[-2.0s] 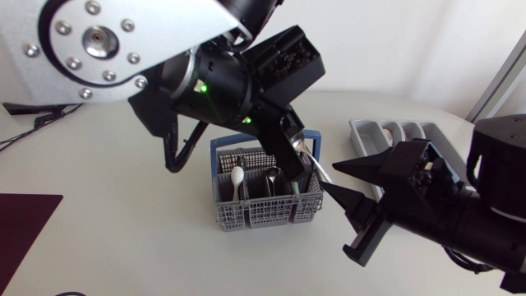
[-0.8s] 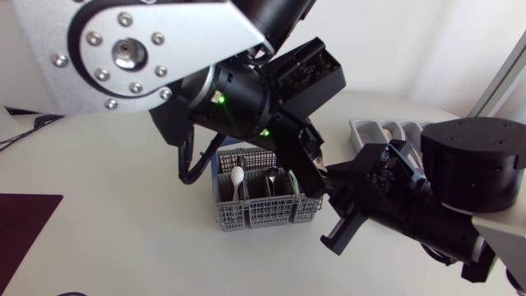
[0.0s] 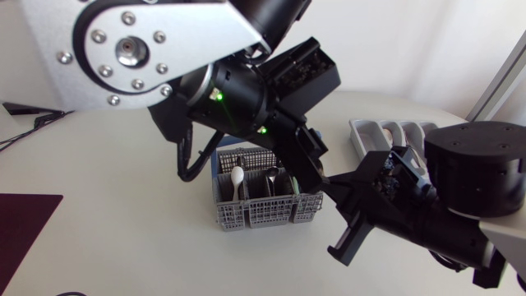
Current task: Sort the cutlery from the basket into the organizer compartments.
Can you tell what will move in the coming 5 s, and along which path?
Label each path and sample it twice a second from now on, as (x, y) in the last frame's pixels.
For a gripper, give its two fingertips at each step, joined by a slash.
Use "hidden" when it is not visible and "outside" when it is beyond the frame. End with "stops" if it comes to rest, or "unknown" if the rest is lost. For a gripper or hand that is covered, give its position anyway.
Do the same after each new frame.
metal spoon: (333, 183) (371, 191) (399, 191) (428, 191) (443, 196) (450, 204) (456, 213) (446, 214) stops
robot's left gripper: (303, 141)/(315, 159) (271, 91)/(296, 114) (267, 108)/(290, 133) (268, 125)/(289, 152) (271, 132)/(292, 161) (270, 144)/(289, 174) (271, 152)/(288, 182) (271, 153)/(287, 184) (268, 157)/(283, 188) (266, 160)/(277, 190) (267, 166)/(275, 189)
robot's right gripper: (318, 184)/(318, 184) (356, 191)/(356, 191) (390, 197)/(390, 197) (415, 193)/(415, 193) (437, 193)/(437, 193) (444, 198)/(444, 198) (444, 217)/(444, 217) (442, 216)/(441, 208) (456, 200)/(458, 174) (441, 190)/(454, 159) (418, 204)/(431, 172)

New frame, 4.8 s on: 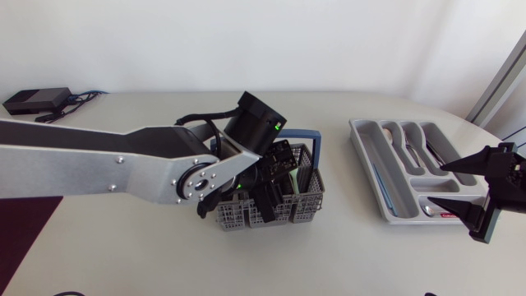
metal spoon: hidden hidden hidden hidden hidden hidden (324, 164) (327, 168) (329, 171) (330, 172) (354, 175)
robot's left gripper: (265, 163)/(275, 191) (269, 172)/(273, 184) (274, 186)/(276, 194) (275, 191)/(276, 193) (272, 168)/(272, 170) (293, 142)/(294, 143) (310, 145)/(311, 146) (313, 153)/(315, 154) (315, 151)/(317, 152) (311, 147)/(324, 153) (279, 111)/(312, 121)
robot's right gripper: (424, 201)/(437, 170) (415, 205)/(429, 172) (412, 210)/(426, 177) (408, 211)/(423, 177) (400, 207)/(416, 171) (370, 190)/(391, 153) (337, 183)/(358, 152) (319, 169)/(332, 150) (316, 163)/(320, 157) (317, 162)/(317, 161) (338, 172)/(338, 172)

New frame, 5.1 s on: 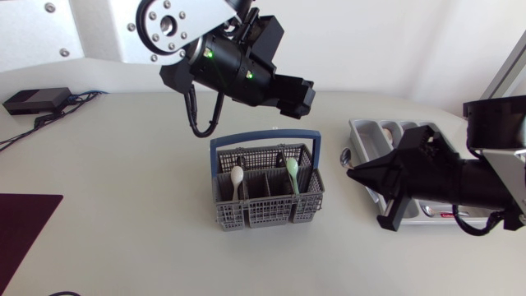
metal spoon: (359, 175) (406, 186) (439, 192) (458, 201) (453, 209) (447, 209) stops
green plastic spoon: (295, 181) (295, 181) (295, 181) (295, 181) (295, 181) (295, 181) (295, 181) (295, 181) (297, 183) (303, 189) (309, 195)
gray cutlery basket with blue handle: (267, 183) (267, 183) (267, 183) (267, 183) (267, 183) (267, 183) (267, 183) (267, 183) (269, 184) (274, 188) (280, 192)
robot's left gripper: (277, 110)/(310, 120) (279, 139)/(308, 158) (282, 160)/(308, 186) (281, 175)/(305, 204) (284, 188)/(306, 218) (285, 179)/(307, 207) (287, 170)/(310, 196) (284, 166)/(308, 189) (286, 166)/(311, 187) (296, 171)/(314, 188) (308, 181)/(324, 198)
robot's right gripper: (348, 175)/(348, 175) (394, 187)/(394, 187) (433, 192)/(433, 192) (448, 204)/(448, 204) (445, 214)/(444, 210) (449, 204)/(450, 187) (437, 203)/(441, 181) (429, 212)/(432, 190) stops

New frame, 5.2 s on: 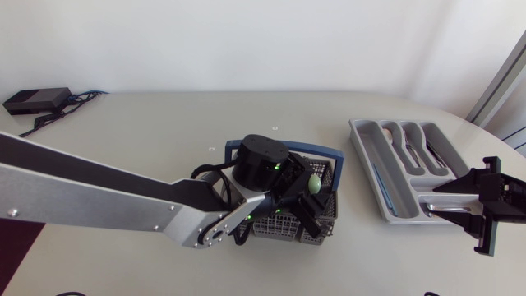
robot's left gripper: (311, 186)/(327, 204) (311, 186)/(327, 206) (307, 185)/(324, 206) (310, 185)/(328, 206) (311, 185)/(329, 207) (316, 186)/(329, 202) (322, 183)/(332, 194) (324, 193)/(328, 198) (329, 190)/(332, 194) (328, 192)/(330, 194) (316, 192)/(318, 194)

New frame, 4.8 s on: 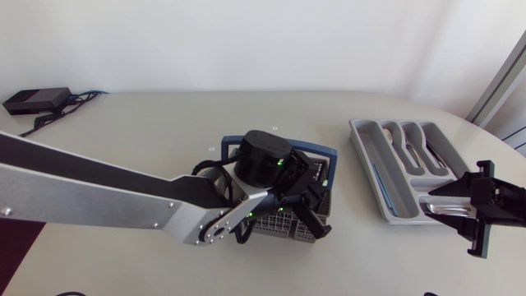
green plastic spoon: (311, 192) (309, 187) (316, 182) (323, 177) (327, 175) (327, 175) (328, 175) (328, 178) (328, 181) (352, 176) (412, 160)
robot's left gripper: (322, 193)/(324, 194) (316, 180)/(317, 181) (321, 161)/(322, 163) (333, 171)/(334, 173) (340, 168)/(341, 169) (341, 164)/(342, 165) (338, 162)/(339, 163) (340, 164)/(341, 165) (339, 166)/(340, 167) (285, 108)/(305, 117) (241, 125)/(263, 145)
robot's right gripper: (422, 217)/(426, 195) (417, 218)/(420, 196) (404, 203)/(409, 182) (368, 191)/(371, 169) (338, 195)/(338, 172) (327, 195)/(326, 183) (331, 188)/(330, 176) (323, 186)/(322, 174) (320, 183)/(320, 181) (339, 179)/(339, 179) (408, 159)/(408, 159)

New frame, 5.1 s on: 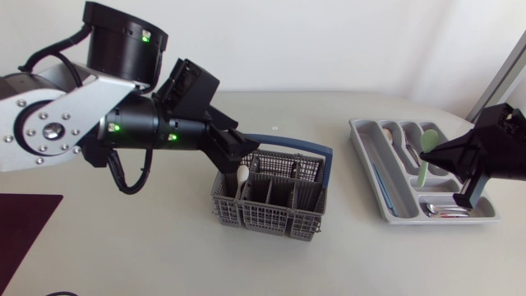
green plastic spoon: (426, 156) (459, 180) (462, 194) (459, 203) (455, 211) (455, 211) (455, 211) (455, 211) hidden hidden hidden
robot's left gripper: (237, 134)/(259, 156) (227, 158)/(246, 183) (228, 160)/(247, 186) (222, 161)/(241, 188) (224, 162)/(242, 191) (215, 168)/(234, 196) (197, 173)/(216, 198) (189, 172)/(208, 196) (192, 176)/(211, 200) (196, 179)/(214, 203) (197, 181)/(214, 204)
robot's right gripper: (420, 158)/(420, 158) (455, 184)/(455, 184) (458, 200)/(458, 200) (454, 209)/(461, 201) (458, 203)/(477, 185) (405, 196)/(426, 174) (333, 190)/(353, 168) (272, 195)/(294, 174) (272, 209)/(289, 192) (309, 241)/(313, 234) (320, 201)/(323, 199)

